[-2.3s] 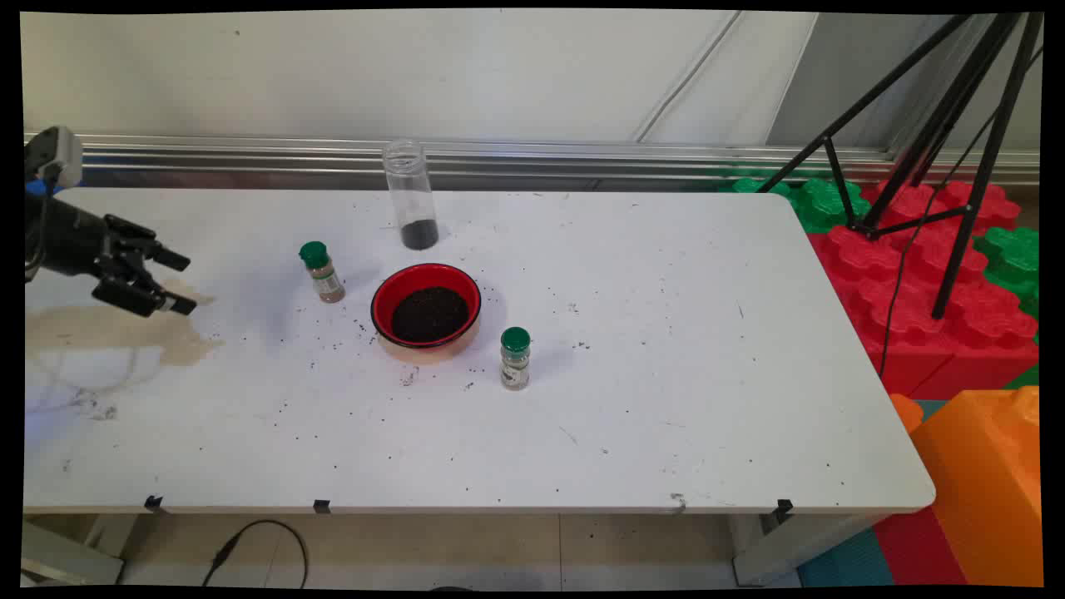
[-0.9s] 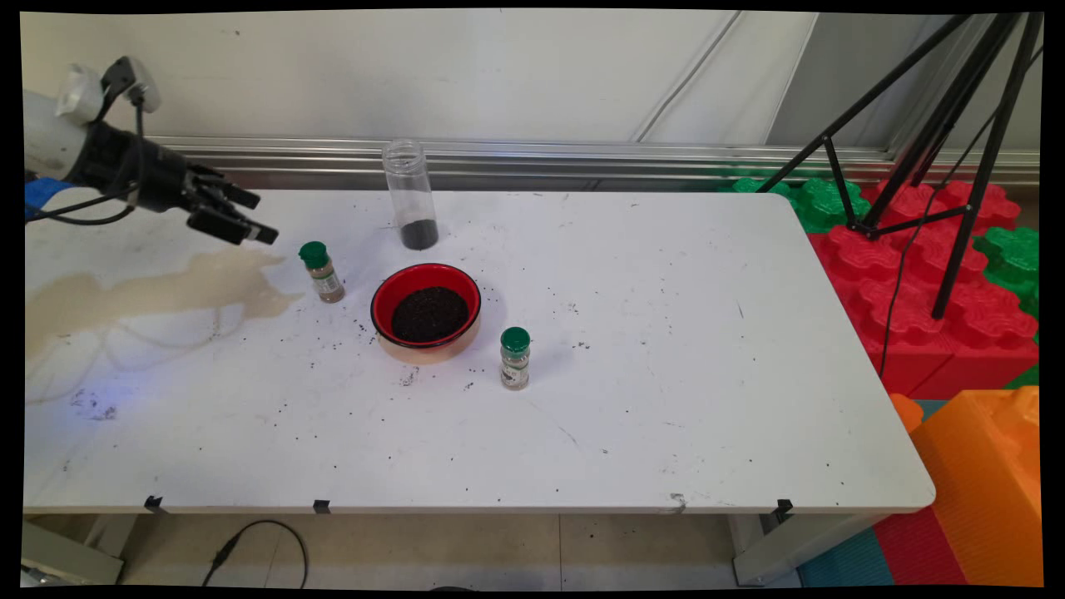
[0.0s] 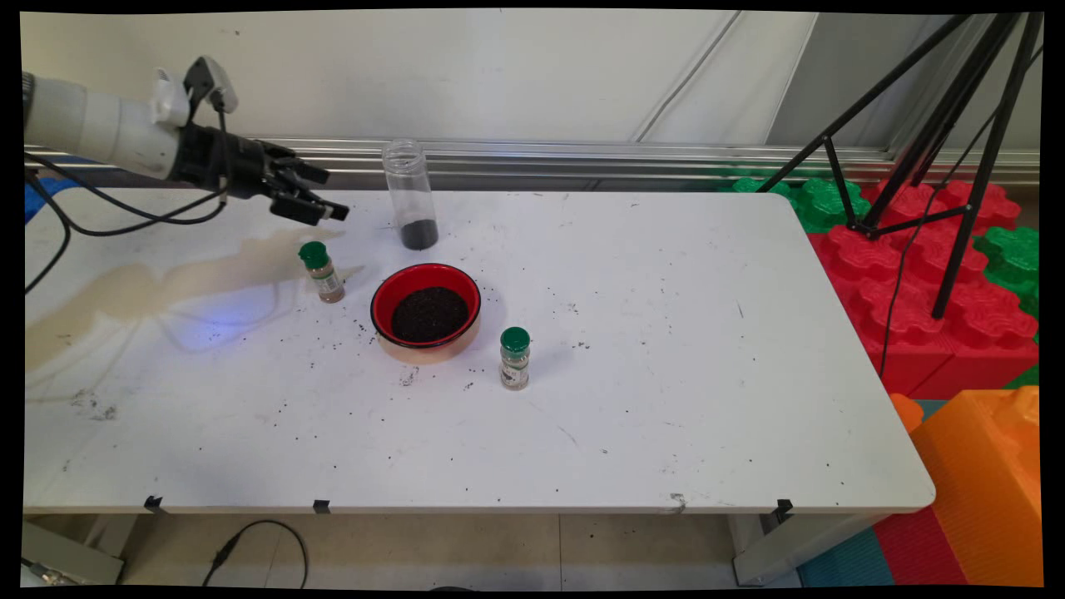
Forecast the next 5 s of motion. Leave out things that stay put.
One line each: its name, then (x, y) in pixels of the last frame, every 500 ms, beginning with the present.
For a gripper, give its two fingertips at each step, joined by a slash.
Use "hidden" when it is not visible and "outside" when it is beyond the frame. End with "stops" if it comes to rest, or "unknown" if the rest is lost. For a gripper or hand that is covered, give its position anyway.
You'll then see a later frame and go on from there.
clear plastic jar: (411, 196) (411, 196) (411, 196) (411, 196) (411, 196) (413, 196) (415, 195) (420, 192) (425, 180) (426, 165) (426, 157)
black robot gripper: (346, 213)/(328, 178) (372, 210)/(354, 171) (389, 207)/(373, 169) (405, 207)/(391, 169) (417, 208)/(403, 171) (425, 205)/(413, 173) (431, 201)/(421, 176) (435, 198)/(425, 176) (440, 187)/(430, 165) (443, 175)/(433, 151) (443, 171)/(433, 144)

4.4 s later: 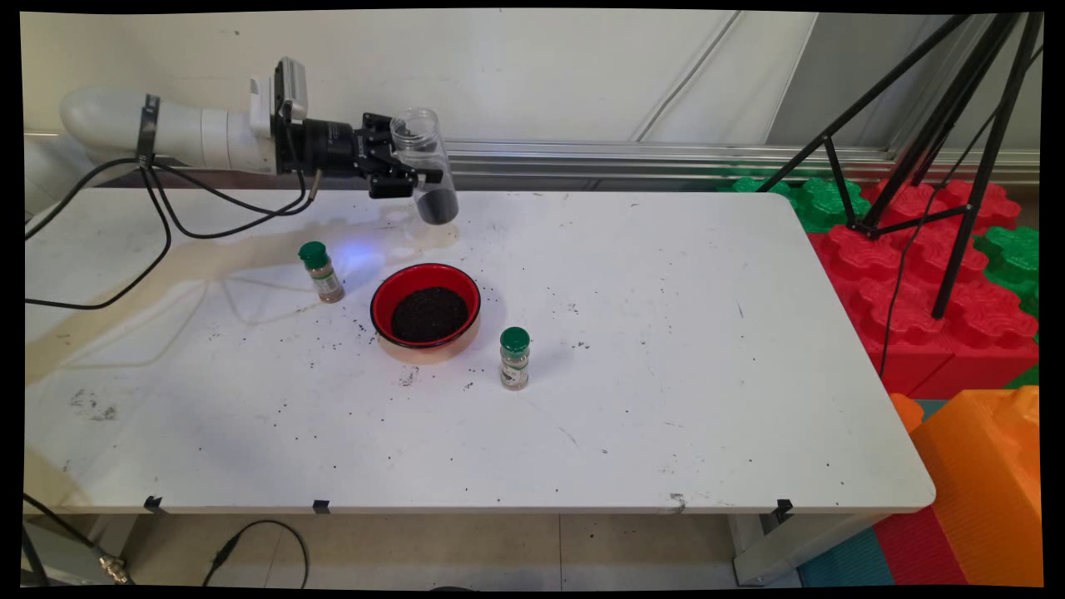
clear plastic jar: (426, 166) (426, 157) (428, 162) (430, 167) (431, 175) (432, 186) (432, 198) stops
black robot gripper: (443, 176)/(433, 153) (443, 170)/(433, 144) (444, 176)/(437, 148) (446, 183)/(442, 153) (447, 191)/(446, 160) (447, 200)/(448, 173) (446, 209)/(449, 186) (444, 213)/(449, 193) (443, 213)/(448, 195) stops

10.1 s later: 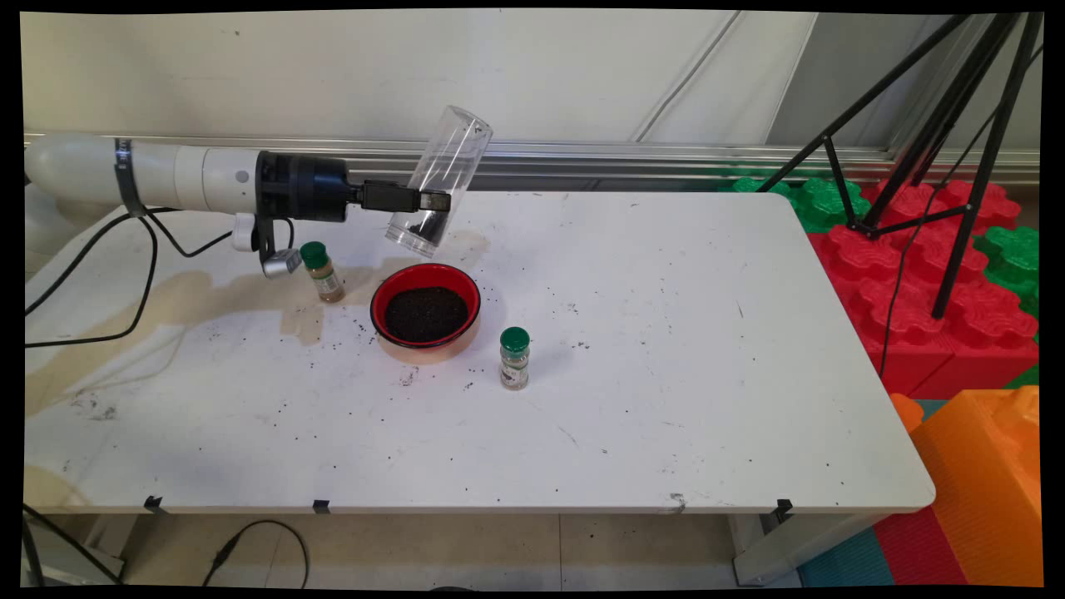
clear plastic jar: (441, 180) (441, 176) (441, 175) (441, 175) (440, 176) (437, 177) (434, 177) (429, 173) (423, 170) (419, 164) (415, 163)
black robot gripper: (443, 203)/(451, 203) (443, 198)/(449, 201) (441, 195)/(449, 201) (441, 193)/(449, 201) (440, 193)/(448, 203) (437, 195)/(446, 203) (435, 197)/(443, 201) (432, 196)/(441, 190) (428, 193)/(435, 177) (425, 185)/(433, 160) (423, 181)/(430, 149)

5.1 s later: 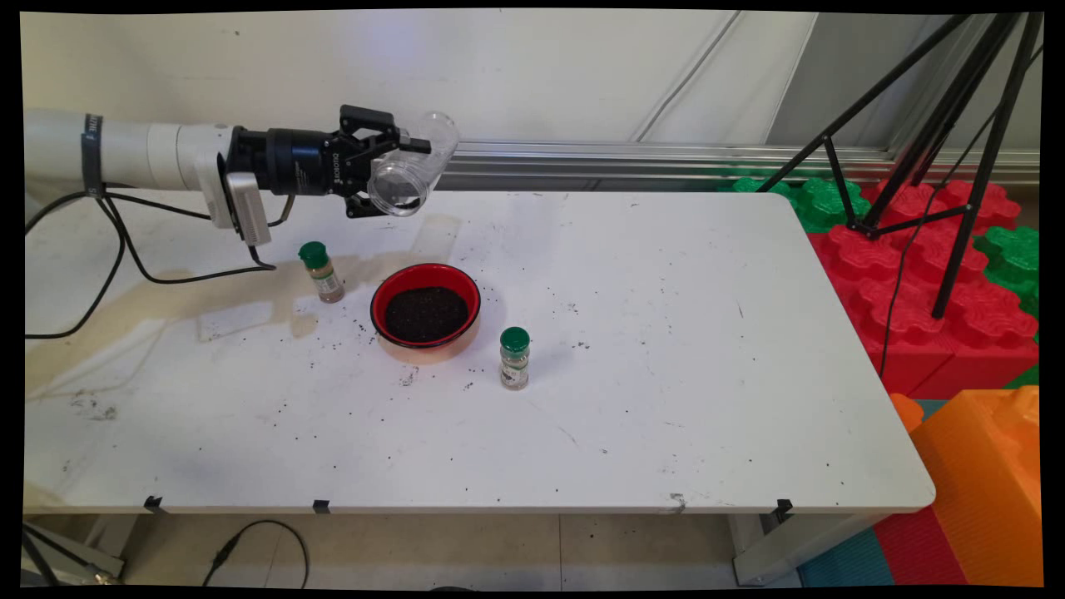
clear plastic jar: (414, 163) (411, 163) (410, 162) (410, 162) (410, 158) (411, 153) (413, 148) (415, 161) (422, 174) (431, 189) (437, 201)
black robot gripper: (423, 180)/(429, 146) (423, 180)/(428, 142) (424, 181)/(425, 143) (426, 183)/(423, 144) (427, 177)/(421, 141) (429, 167)/(420, 135) (431, 158)/(418, 130) (434, 166)/(420, 141) (442, 177)/(429, 154) (451, 191)/(438, 168) (456, 203)/(442, 175)

